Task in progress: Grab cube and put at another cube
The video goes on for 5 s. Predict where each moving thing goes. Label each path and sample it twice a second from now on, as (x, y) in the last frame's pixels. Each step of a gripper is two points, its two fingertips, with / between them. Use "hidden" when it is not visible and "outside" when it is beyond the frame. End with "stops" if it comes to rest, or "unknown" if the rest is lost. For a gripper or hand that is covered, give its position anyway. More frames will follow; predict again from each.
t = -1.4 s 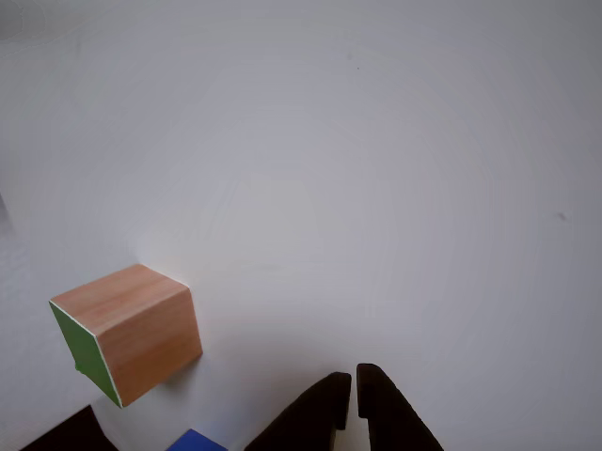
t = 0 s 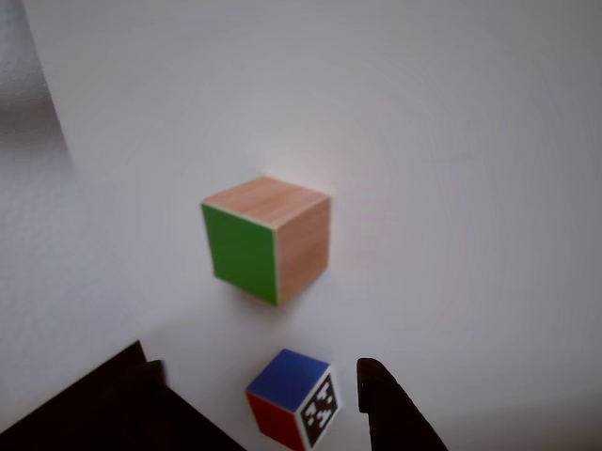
wooden cube with green face: (268, 239) (252, 286) (236, 333) (212, 369) (245, 370) (255, 369) (255, 369) (255, 369) (244, 383) (233, 397) (234, 359)
black robot gripper: (158, 361)/(365, 359) (116, 371)/(365, 359) (73, 381)/(365, 359) (61, 389)/(365, 358) (123, 374)/(365, 358) (136, 370)/(365, 358) (136, 370)/(365, 358) (136, 370)/(365, 358) (112, 375)/(366, 358) (88, 380)/(368, 358) (89, 375)/(365, 357)

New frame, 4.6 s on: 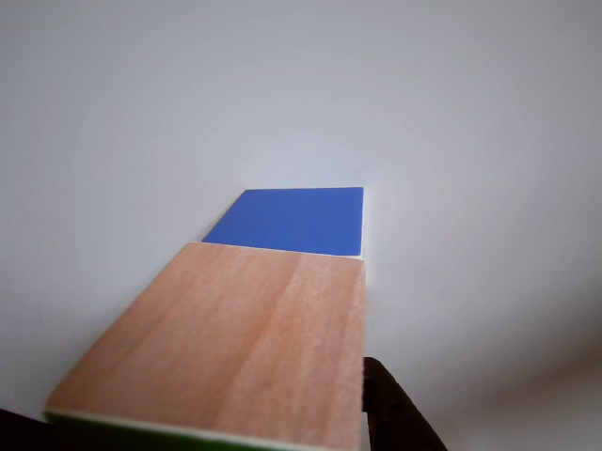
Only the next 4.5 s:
wooden cube with green face: (230, 399) (235, 349) (281, 272) (329, 314) (291, 375) (200, 406) (110, 437) (96, 449) (119, 449) (119, 449)
black robot gripper: (83, 381)/(368, 358) (90, 374)/(364, 356) (90, 374)/(364, 357) (191, 364)/(364, 360) (270, 361)/(363, 362) (300, 366)/(363, 363) (330, 372)/(363, 364) (341, 374)/(363, 365) stops

